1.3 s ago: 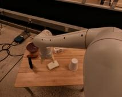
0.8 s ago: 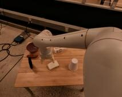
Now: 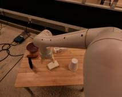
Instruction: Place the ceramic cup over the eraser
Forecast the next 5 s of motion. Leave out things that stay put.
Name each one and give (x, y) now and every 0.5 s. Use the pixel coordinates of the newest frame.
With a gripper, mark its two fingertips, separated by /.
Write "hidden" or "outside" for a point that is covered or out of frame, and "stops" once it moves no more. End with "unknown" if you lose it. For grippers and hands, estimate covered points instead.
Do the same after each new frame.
robot's right gripper: (42, 64)/(54, 63) (42, 64)/(54, 63) (42, 64)/(54, 63) (42, 64)/(54, 63) (46, 63)/(58, 61) (56, 58)/(67, 57) (62, 56)/(72, 56) (67, 58)/(78, 58) (68, 61)/(79, 62) (69, 63)/(80, 64) (71, 63)/(76, 64)

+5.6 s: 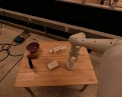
white cup: (71, 64) (67, 59) (61, 54) (54, 52) (47, 53) (41, 54) (35, 56) (31, 57) (30, 58) (30, 60) (31, 62)
robot's right gripper: (72, 61)/(72, 61) (67, 56)/(68, 56) (61, 52)/(62, 52) (53, 50)/(54, 50) (46, 51)/(46, 51) (38, 53)/(39, 52) (33, 53)/(34, 53) (29, 54)/(30, 54) (28, 55)/(29, 55) (28, 58)/(29, 58) (29, 60)/(30, 59)

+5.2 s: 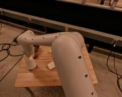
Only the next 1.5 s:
robot's right gripper: (29, 61)/(31, 59) (26, 66)/(33, 57) (25, 67)/(33, 57) (25, 67)/(33, 58)

